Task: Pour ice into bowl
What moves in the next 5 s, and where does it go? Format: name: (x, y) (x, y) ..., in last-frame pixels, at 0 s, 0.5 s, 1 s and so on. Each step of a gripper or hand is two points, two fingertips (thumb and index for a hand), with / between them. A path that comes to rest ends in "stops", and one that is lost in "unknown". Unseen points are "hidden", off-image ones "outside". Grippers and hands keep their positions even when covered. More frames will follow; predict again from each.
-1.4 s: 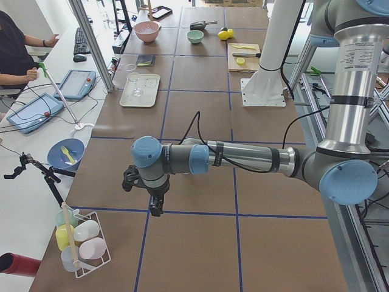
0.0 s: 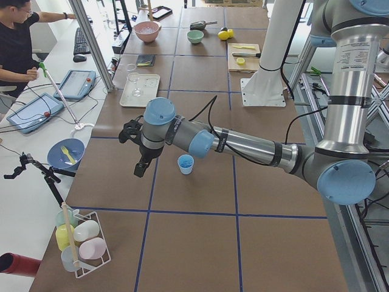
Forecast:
green bowl: (195, 36) (195, 36) (195, 36) (196, 37) (196, 37) (197, 38) (193, 38) (188, 37) (184, 37) (183, 43) (182, 46)
left gripper: (138, 176)/(141, 172) (150, 172)/(151, 168) (163, 168)/(161, 164) (168, 166)/(165, 162) (171, 165)/(167, 161) (173, 164)/(169, 160) (182, 166)/(179, 157) (192, 168)/(190, 155) (203, 170)/(202, 152) (198, 172)/(198, 154) (194, 172)/(193, 155)
right gripper: outside outside (193, 31)/(194, 29) (194, 32)/(195, 30) (195, 34)/(196, 31) (196, 36)/(197, 33) (193, 36)/(194, 33) (190, 35)/(190, 33) (186, 35)/(187, 33) (185, 41)/(186, 39) (185, 45)/(186, 42)
hand on the left: (35, 69)/(37, 72) (35, 69)/(37, 72) (35, 69)/(37, 72) (37, 60)/(40, 62) (40, 47)/(44, 48) (42, 35)/(47, 34) (43, 30)/(48, 28) (43, 26)/(47, 24) (44, 22)/(47, 19) (43, 19)/(45, 16) (43, 18)/(44, 15)

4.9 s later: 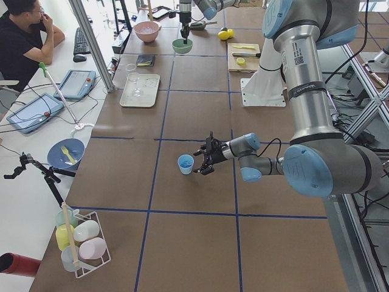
light blue cup: (186, 164) (186, 164) (185, 164) (184, 163) (177, 156) (170, 148) (166, 139) (165, 129) (168, 120) (175, 112) (181, 104)
green bowl: (182, 46) (183, 49) (185, 53) (186, 58) (189, 70) (190, 87) (190, 101) stops
left gripper: (194, 172)/(194, 155) (191, 172)/(191, 155) (187, 172)/(189, 156) (183, 171)/(186, 155) (175, 165)/(178, 148) (168, 157)/(172, 140) (163, 148)/(168, 132) (163, 137)/(167, 123) (166, 127)/(170, 114) (172, 117)/(175, 106) (179, 106)/(181, 98)
right gripper: (185, 44)/(185, 41) (186, 47)/(187, 45) (188, 51)/(188, 48) (189, 55)/(190, 53) (191, 67)/(193, 64) (192, 83)/(193, 81) (190, 95)/(192, 93) (187, 89)/(188, 86) (184, 83)/(186, 80) (183, 76)/(185, 74) (182, 70)/(184, 68)

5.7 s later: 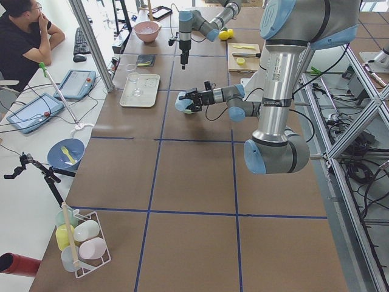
light blue cup: (184, 102) (184, 101) (184, 99) (185, 96) (186, 92) (187, 88) (189, 85) (191, 88) (191, 94) (183, 108) (175, 121)
left gripper: (180, 99)/(185, 106) (181, 96)/(186, 105) (182, 93)/(187, 105) (182, 89)/(188, 102) (183, 85)/(188, 98) (184, 82)/(189, 94) (185, 83)/(191, 88) (187, 91)/(193, 89) (187, 100)/(193, 92) (181, 114)/(185, 103) (174, 128)/(178, 115)
right gripper: (183, 69)/(184, 68) (183, 69)/(184, 68) (183, 69)/(184, 68) (183, 69)/(184, 68) (183, 69)/(185, 68) (184, 69)/(185, 68) (184, 70)/(185, 68) (184, 70)/(185, 68) (185, 73)/(186, 70) (186, 82)/(188, 79) (188, 91)/(190, 88)
hand on the left: (40, 19)/(41, 14) (39, 19)/(40, 14) (39, 19)/(40, 14) (39, 19)/(40, 13) (38, 18)/(40, 13) (38, 18)/(39, 12) (38, 19)/(38, 15) (40, 31)/(41, 27) (41, 40)/(44, 36) stops

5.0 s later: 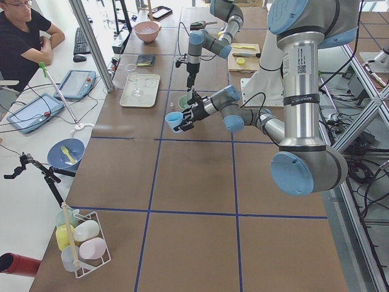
light blue cup: (175, 122) (174, 126) (174, 131) (173, 141) (174, 153) (178, 160) (182, 166) stops
green bowl: (189, 104) (189, 104) (189, 104) (189, 103) (188, 99) (186, 85) (185, 71) (187, 66) (189, 61) (191, 55) (193, 49)
left gripper: (174, 129)/(177, 116) (173, 134)/(177, 120) (173, 139)/(176, 124) (173, 149)/(176, 134) (174, 162)/(177, 146) (178, 168)/(180, 152) (182, 175)/(184, 159) (183, 170)/(184, 153) (183, 164)/(183, 147) (179, 160)/(179, 146) (169, 161)/(170, 151)
right gripper: (188, 92)/(190, 89) (189, 96)/(191, 93) (190, 100)/(192, 97) (190, 100)/(192, 97) (189, 95)/(190, 93) (188, 81)/(189, 79) (187, 68)/(187, 66) (189, 63)/(189, 60) (191, 58)/(191, 55) (192, 52)/(193, 50) (194, 46)/(194, 44)

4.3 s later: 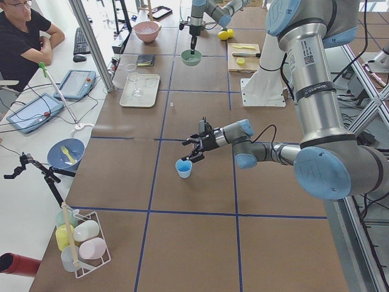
green bowl: (191, 58) (193, 51) (194, 45) (196, 39) stops
left gripper: (183, 160)/(183, 144) (173, 161)/(173, 149) (163, 162)/(164, 155) (153, 164)/(155, 161) (149, 171)/(149, 168) (144, 177)/(142, 173) (147, 188)/(145, 183) (158, 203)/(158, 199) (163, 209)/(164, 206) stops
right gripper: (192, 55)/(193, 52) (193, 48)/(194, 46) (194, 42)/(195, 40) (195, 36)/(196, 33) (196, 28)/(197, 26) (196, 24)/(198, 21) outside outside outside outside outside

